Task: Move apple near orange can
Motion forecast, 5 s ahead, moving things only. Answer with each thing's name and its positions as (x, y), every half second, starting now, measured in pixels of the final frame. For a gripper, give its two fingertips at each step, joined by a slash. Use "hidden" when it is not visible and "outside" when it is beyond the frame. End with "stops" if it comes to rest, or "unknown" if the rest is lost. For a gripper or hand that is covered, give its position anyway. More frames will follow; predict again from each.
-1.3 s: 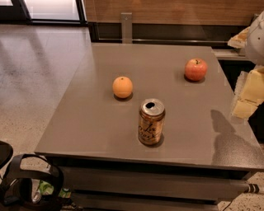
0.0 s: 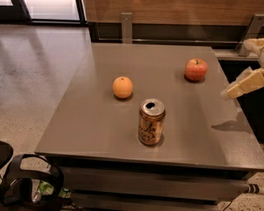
red apple: (196, 70) (196, 70) (196, 70) (196, 70) (196, 70) (196, 70) (196, 70) (195, 69) (193, 68) (190, 67) (190, 65)
robot gripper: (222, 96)/(244, 42) (220, 91)/(248, 45) (217, 84)/(245, 43) (208, 82)/(234, 47) (199, 79)/(222, 50) (190, 78)/(212, 52) (181, 79)/(205, 52) (178, 76)/(197, 54) (176, 74)/(190, 56) (175, 73)/(186, 57) (176, 72)/(186, 56)

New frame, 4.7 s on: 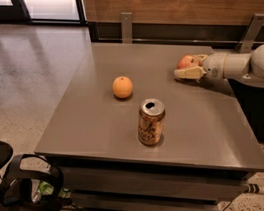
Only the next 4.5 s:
red apple: (189, 66) (190, 65) (197, 68) (208, 73) (219, 78) (213, 94) (200, 113) (194, 117) stops
robot gripper: (175, 73)/(185, 57) (177, 71)/(187, 55) (184, 75)/(195, 58) (195, 82)/(206, 62) (205, 88)/(217, 66) (200, 106)/(210, 82) (190, 126)/(195, 101) (184, 131)/(186, 105) stops

